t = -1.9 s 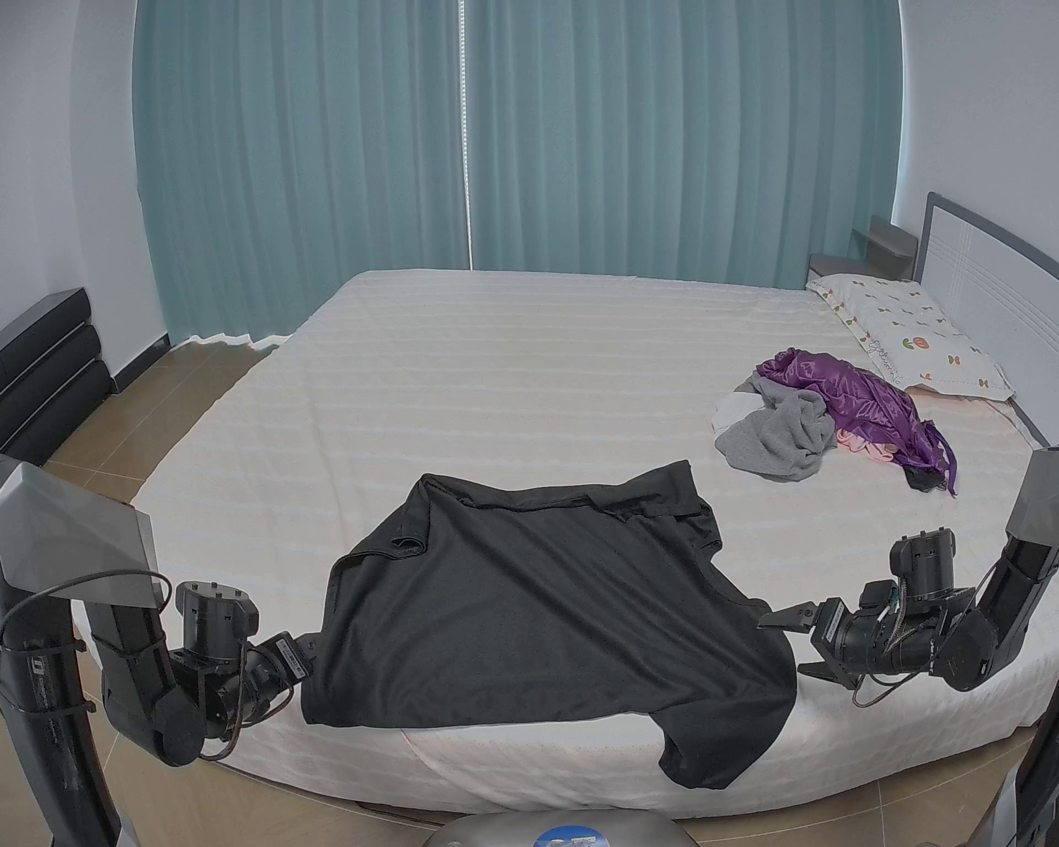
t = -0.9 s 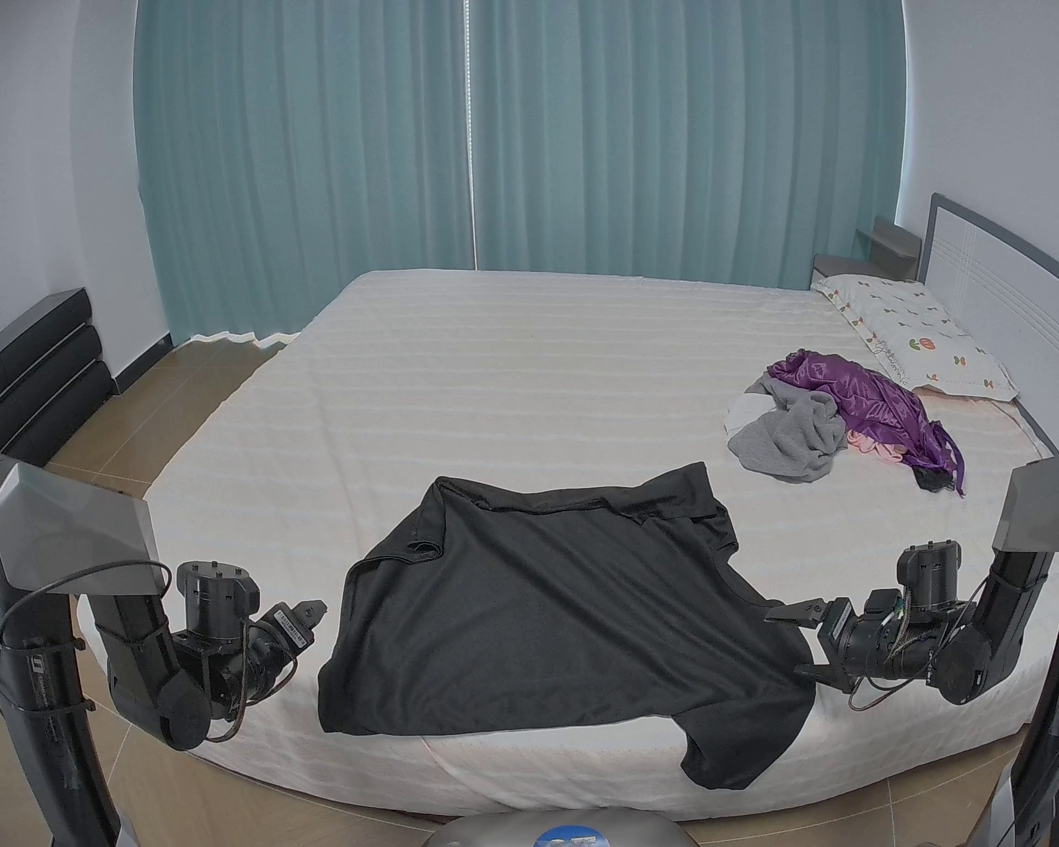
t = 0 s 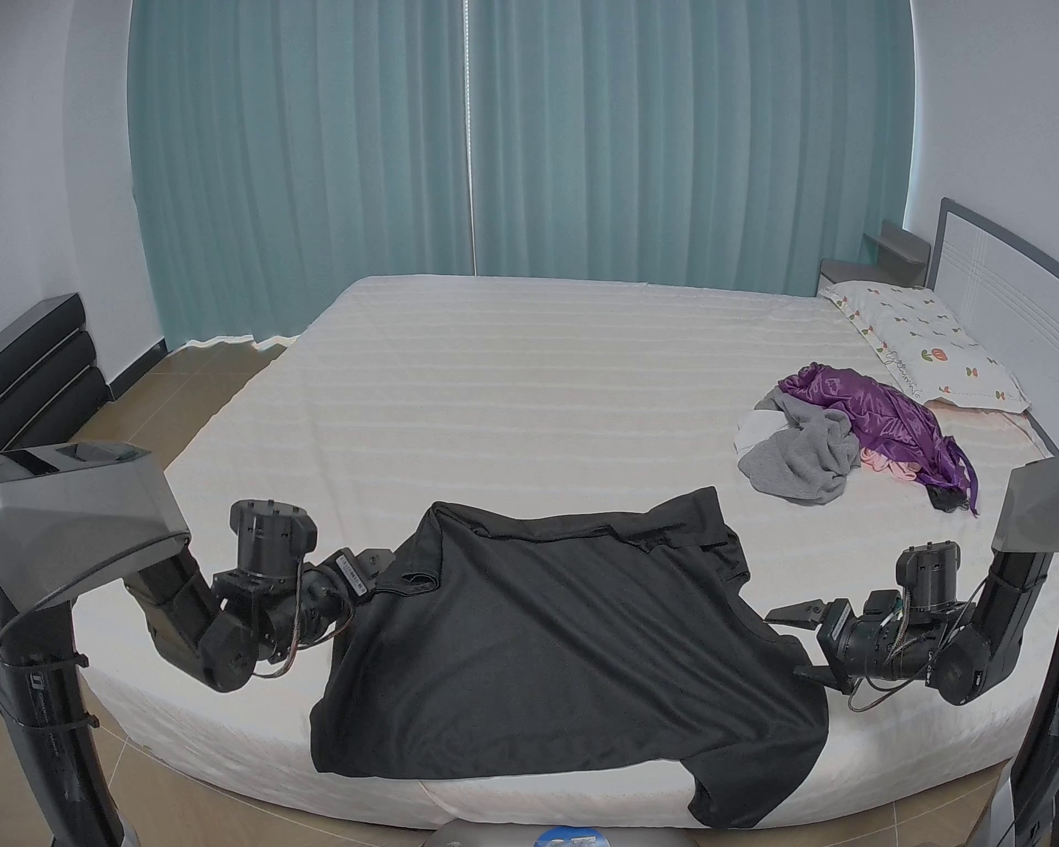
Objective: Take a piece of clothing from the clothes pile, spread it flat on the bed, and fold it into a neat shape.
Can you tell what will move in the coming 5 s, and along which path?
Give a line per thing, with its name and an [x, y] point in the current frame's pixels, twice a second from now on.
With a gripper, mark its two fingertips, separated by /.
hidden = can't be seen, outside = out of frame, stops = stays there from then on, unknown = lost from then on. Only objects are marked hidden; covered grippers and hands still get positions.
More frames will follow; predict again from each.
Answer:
black T-shirt: [582, 647] [582, 647] [582, 647] [582, 647] [582, 647] [578, 645] [569, 639] stops
robot's left gripper: [331, 596]/[388, 555] [403, 550]/[458, 513] [401, 569]/[455, 535] [393, 573]/[447, 540] [417, 563]/[422, 560] [392, 522]/[395, 521] [346, 467]/[348, 465] [335, 466]/[337, 464] [334, 459]/[337, 457] [317, 487]/[355, 450] [314, 510]/[348, 466]
robot's right gripper: [769, 619]/[798, 669] [768, 620]/[797, 670] [768, 621]/[797, 671] [768, 621]/[797, 671] [768, 621]/[797, 671] [768, 621]/[797, 671] [768, 621]/[797, 671] [768, 621]/[797, 671] [768, 621]/[797, 671] [768, 614]/[796, 665] [725, 545]/[763, 598]

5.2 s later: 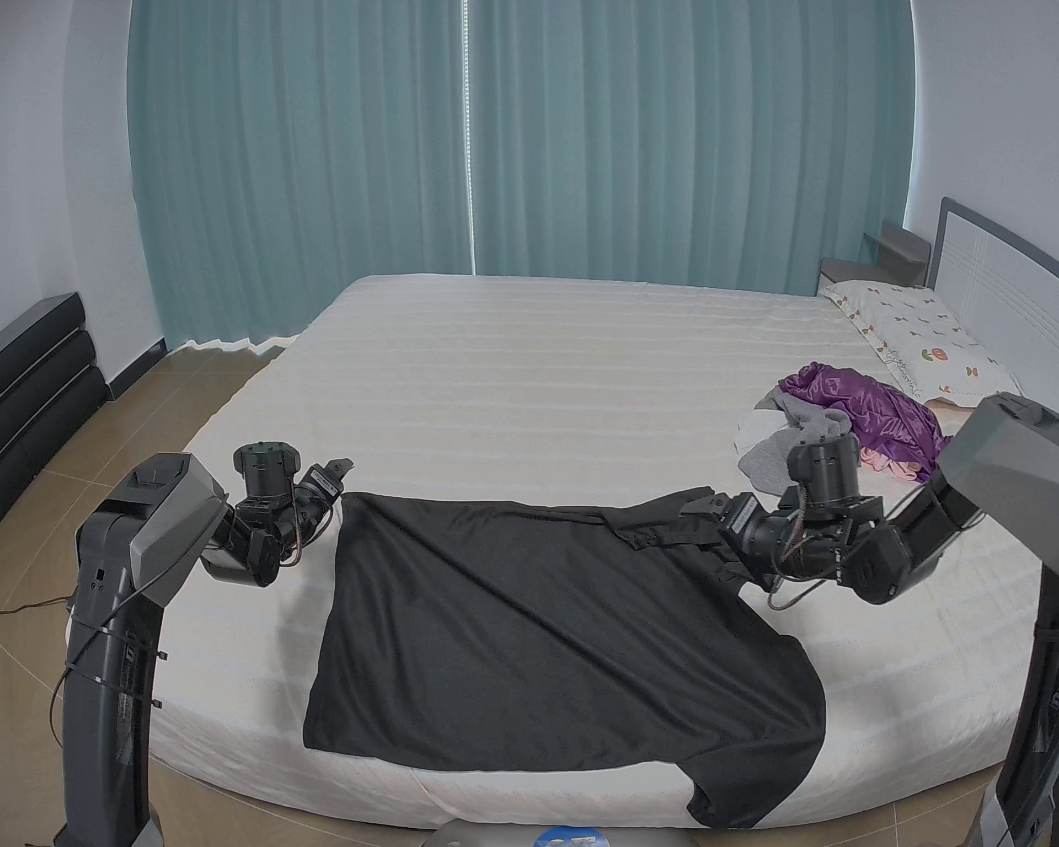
robot's left gripper: [314, 509]/[347, 464] [312, 511]/[345, 465] [311, 511]/[344, 466] [310, 510]/[343, 465] [311, 509]/[345, 465] [312, 510]/[347, 467] [314, 507]/[349, 465] [327, 511]/[366, 473] [336, 499]/[376, 462] [346, 505]/[386, 470] [362, 485]/[364, 483]
robot's right gripper: [687, 514]/[730, 567] [631, 520]/[681, 565] [635, 475]/[682, 514] [679, 399]/[729, 421] [697, 457]/[742, 486] [706, 476]/[748, 508] [719, 507]/[723, 511] [734, 486]/[737, 488] [743, 490]/[746, 492] stops

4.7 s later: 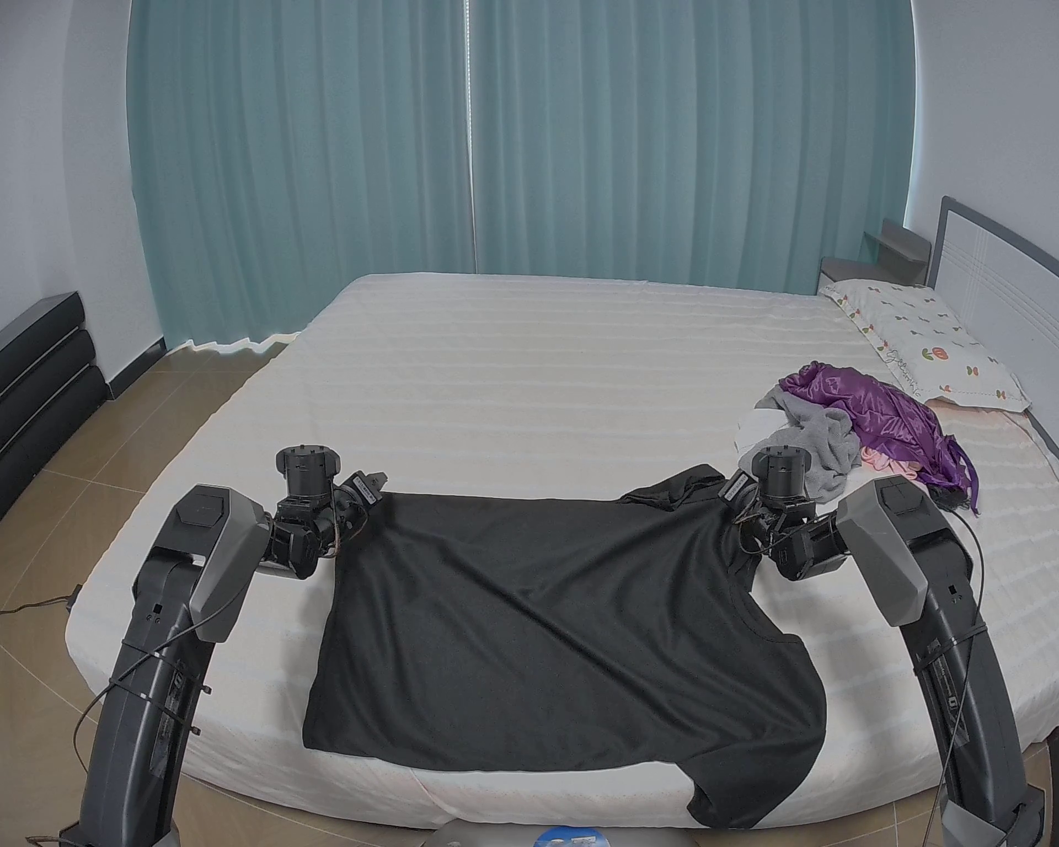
black T-shirt: [566, 634] [566, 630] [565, 618] [564, 616] [564, 619] [564, 621] [564, 622] [564, 621] [564, 615] [564, 592] [564, 589]
robot's left gripper: [352, 503]/[383, 477] [358, 477]/[360, 475] [346, 461]/[347, 459] [337, 455]/[339, 453] [339, 460]/[341, 458] [325, 482]/[362, 446] [318, 505]/[356, 466] [309, 544]/[349, 499] [308, 628]/[350, 579] [313, 635]/[355, 585] [324, 636]/[363, 583]
robot's right gripper: [743, 489]/[745, 491] [749, 477]/[752, 479] [753, 460]/[756, 462] [746, 450]/[749, 452] [738, 470]/[741, 472] [722, 459]/[767, 485] [742, 471]/[787, 502] [763, 545]/[803, 583] [785, 616]/[809, 668] stops

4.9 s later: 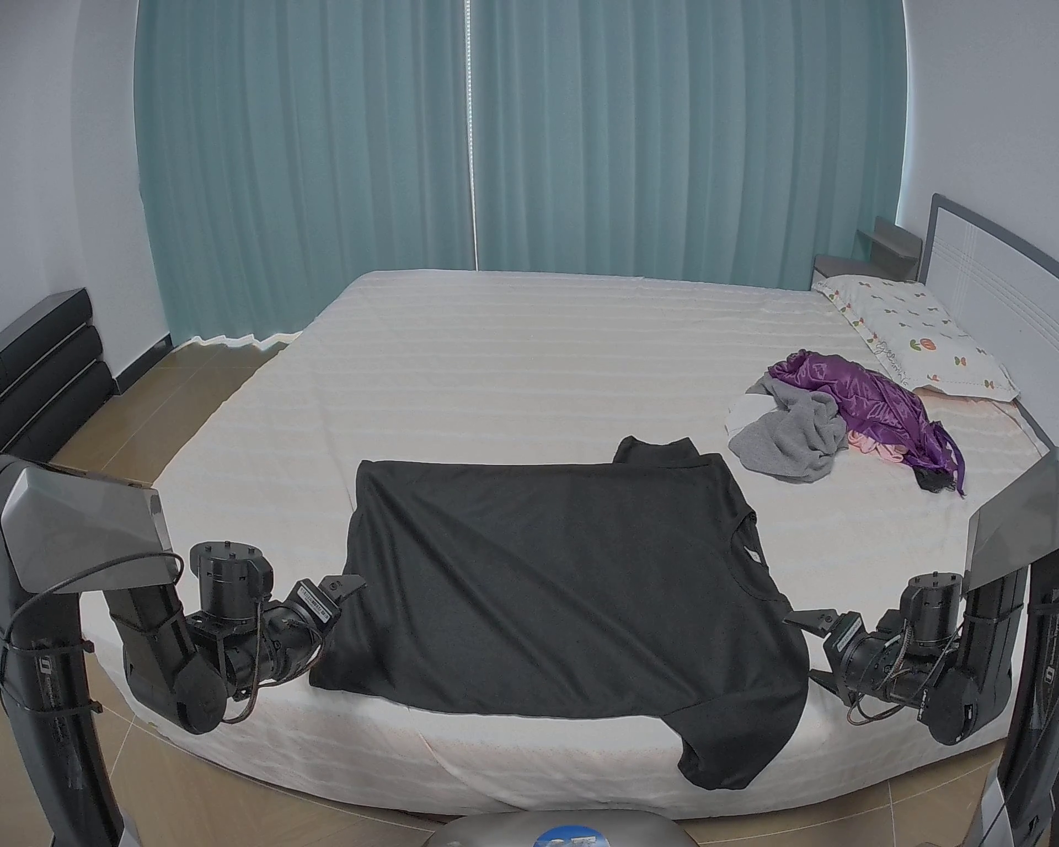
robot's left gripper: [321, 634]/[360, 581] [326, 637]/[366, 584] [326, 643]/[368, 593] [291, 684]/[341, 644] [269, 696]/[323, 663] [294, 688]/[297, 686] [281, 698]/[284, 697] [270, 690]/[326, 663] [290, 676]/[294, 674] [276, 687]/[279, 686] [267, 700]/[270, 699]

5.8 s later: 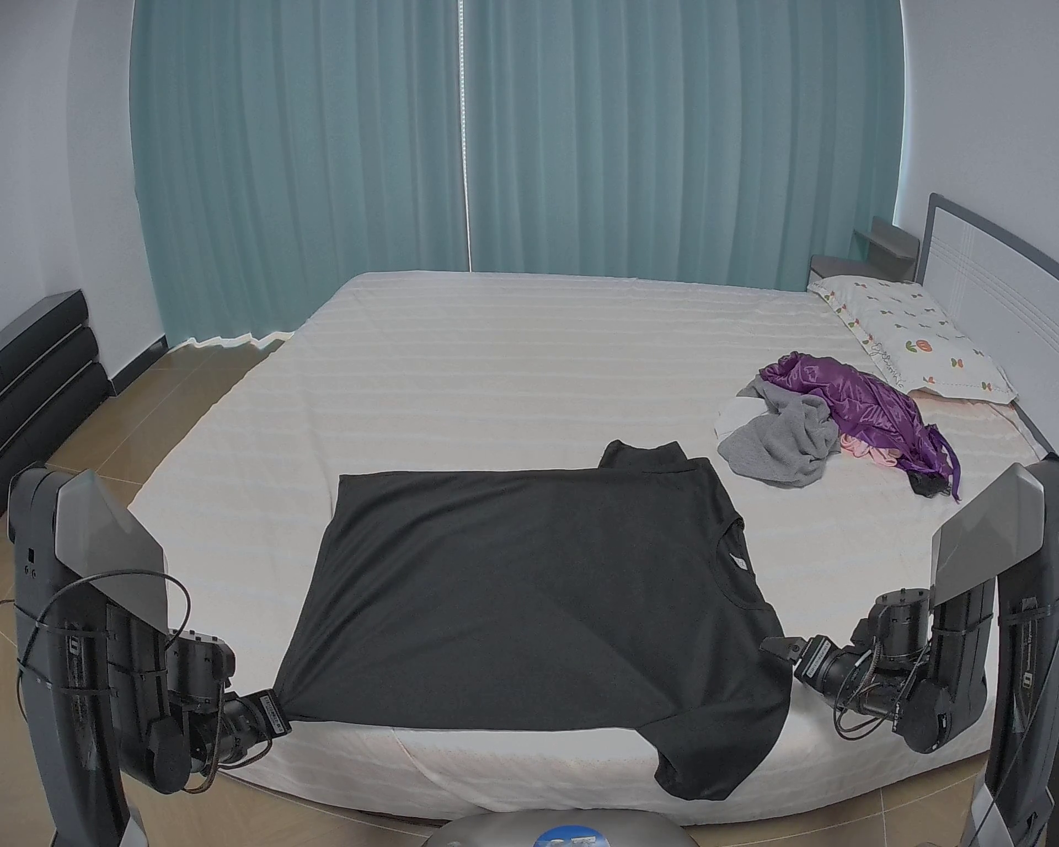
robot's left gripper: [267, 709]/[270, 708] [269, 709]/[272, 707] [270, 707]/[273, 706] [271, 707]/[275, 706] [272, 707]/[276, 706] [273, 708]/[276, 707] [273, 708]/[276, 707] [273, 707]/[276, 706] [273, 707]/[278, 705] [268, 712]/[329, 701] [269, 711]/[331, 721]
robot's right gripper: [767, 644]/[807, 679] [782, 643]/[784, 645] [778, 601]/[780, 602] [754, 575]/[776, 594] [751, 621]/[791, 649] [732, 666]/[779, 684] [723, 674]/[773, 688] [747, 688]/[750, 688] [756, 688]/[758, 688] stops

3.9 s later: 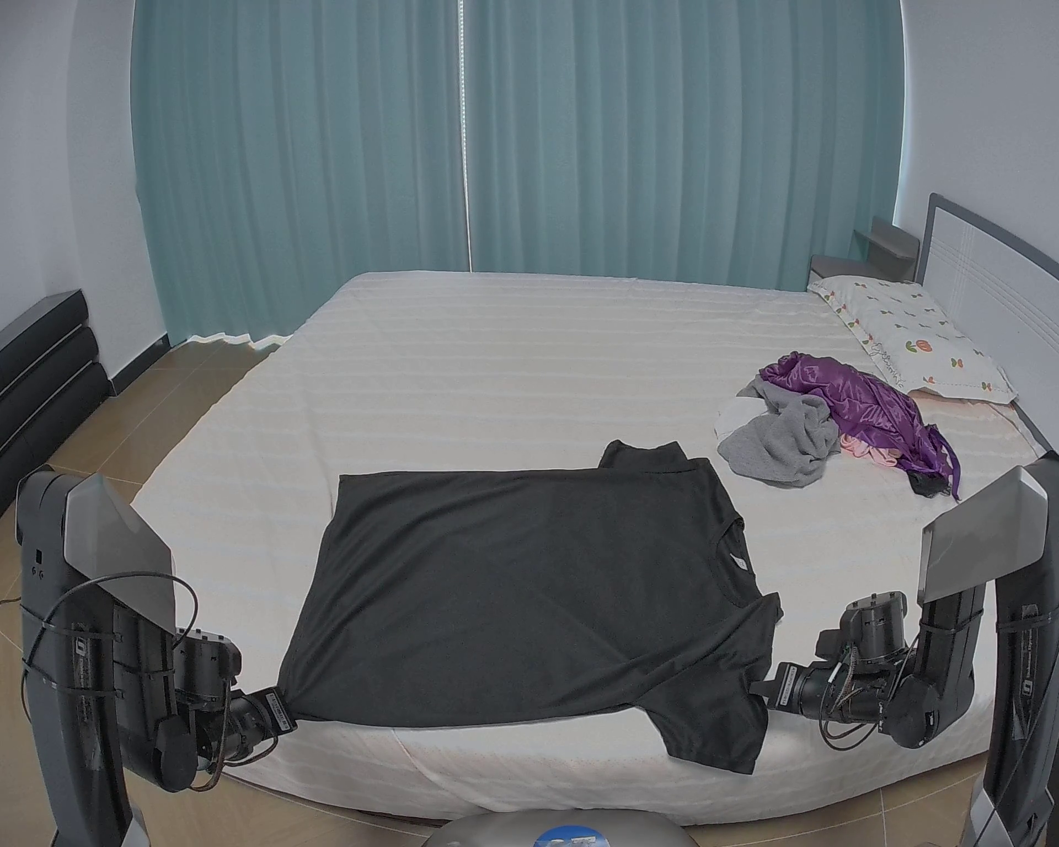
robot's left gripper: [274, 706]/[277, 705] [267, 710]/[326, 693] [269, 713]/[331, 721] [279, 713]/[325, 720] [295, 727]/[299, 727] [272, 708]/[275, 708] [263, 695]/[266, 695] [260, 709]/[264, 709] [262, 718]/[265, 718] [275, 710]/[335, 727] [289, 708]/[351, 729]
robot's right gripper: [754, 688]/[757, 688] [757, 681]/[759, 682] [758, 683]/[761, 684] [758, 679]/[761, 680] [760, 681]/[763, 682] [778, 690]/[780, 691] [787, 704]/[789, 705] [796, 737]/[799, 737] stops

